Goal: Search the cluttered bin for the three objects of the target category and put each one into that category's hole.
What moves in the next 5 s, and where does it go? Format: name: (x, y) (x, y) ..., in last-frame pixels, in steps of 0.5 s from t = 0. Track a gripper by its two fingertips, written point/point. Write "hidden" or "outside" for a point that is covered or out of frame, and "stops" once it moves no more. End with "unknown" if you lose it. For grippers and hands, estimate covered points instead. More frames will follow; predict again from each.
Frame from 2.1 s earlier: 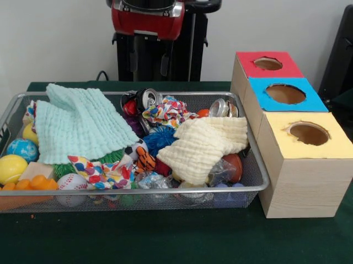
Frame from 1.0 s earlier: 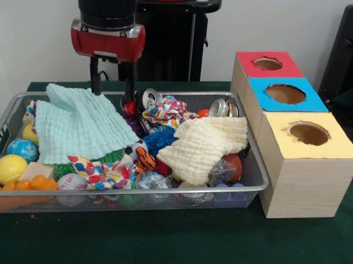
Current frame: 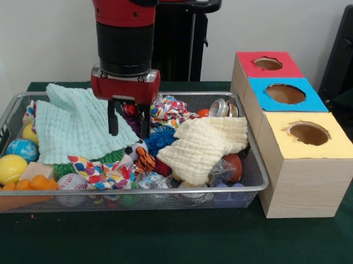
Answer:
crumpled polka-dot wrapping paper: (103, 173) (103, 173) (103, 173) (103, 173) (103, 173) (93, 174) (84, 177) (84, 178) (84, 174) stops
robot gripper: (114, 135)/(145, 138) (124, 155)/(154, 158) (145, 169)/(174, 171) (154, 175)/(181, 178) (147, 176)/(174, 179) (128, 181)/(158, 186) (111, 191)/(142, 194) (111, 192)/(142, 194) (123, 184)/(154, 187) (122, 181)/(153, 184) (126, 189)/(156, 191)

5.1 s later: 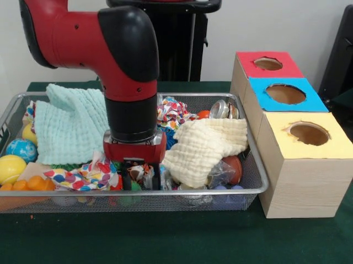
crushed clear plastic bottle with blue label: (158, 181) (163, 173) (166, 169) (166, 171) (166, 173) (169, 171) (167, 164) (157, 159) (158, 185) stops
robot gripper: (127, 191)/(157, 193) (142, 184)/(170, 182) (151, 177)/(179, 175) (151, 180)/(179, 180) (157, 184)/(176, 186) (166, 183)/(175, 183) (174, 155)/(182, 155) (182, 104)/(190, 104) (170, 107)/(182, 108) (140, 143)/(171, 145) (133, 159)/(164, 161)

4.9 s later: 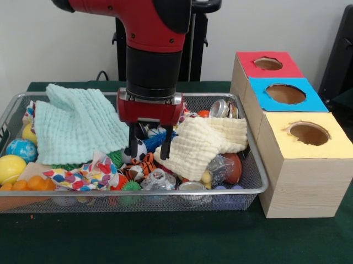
robot gripper: (133, 158)/(164, 160) (134, 163)/(164, 164) (134, 164)/(163, 166) (131, 162)/(160, 164) (126, 156)/(156, 160) (115, 156)/(144, 160) (110, 160)/(140, 163) (119, 159)/(149, 161) (128, 159)/(158, 161) (130, 162)/(159, 164) (131, 165)/(160, 168)

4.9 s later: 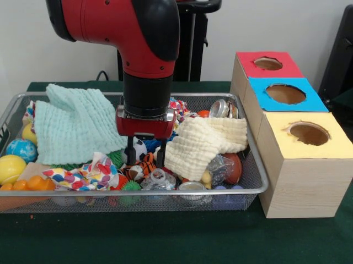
robot gripper: (131, 165)/(160, 168) (130, 165)/(159, 168) (127, 164)/(157, 166) (124, 163)/(153, 166) (121, 162)/(151, 165) (127, 164)/(157, 166) (133, 167)/(164, 169) (126, 174)/(158, 176) (124, 176)/(156, 179) (128, 177)/(158, 179) (132, 177)/(161, 176)

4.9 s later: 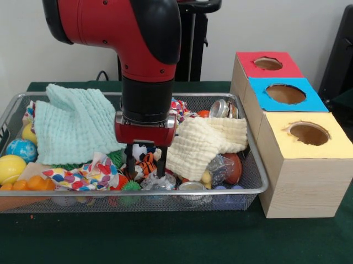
crushed clear plastic bottle with blue label: (158, 185) (159, 184) (160, 181) (160, 177) (163, 172) (174, 146) (189, 111) (204, 98) (228, 86) (248, 79) (253, 86)
robot gripper: (131, 177)/(161, 177) (133, 176)/(162, 175) (136, 176)/(164, 173) (142, 174)/(158, 170) (148, 169)/(158, 164) (157, 142)/(169, 138) (171, 109)/(183, 104) (186, 96)/(197, 90) (211, 84)/(221, 79) (231, 78)/(241, 73) (236, 84)/(247, 80)

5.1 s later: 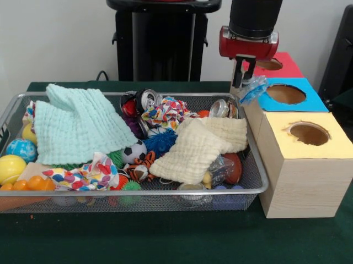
crushed clear plastic bottle with blue label: (253, 90) (249, 93) (253, 89) (254, 85) (259, 83) (272, 78) (283, 87) (289, 90) (288, 94) stops
robot gripper: (236, 87)/(247, 84) (234, 90)/(245, 86) (238, 84)/(249, 80) (239, 80)/(250, 76) (244, 78)/(256, 74) (257, 73)/(269, 68) (270, 85)/(282, 80) (275, 87)/(287, 81) (266, 92)/(298, 88) (267, 90)/(298, 87) (268, 59)/(298, 63)

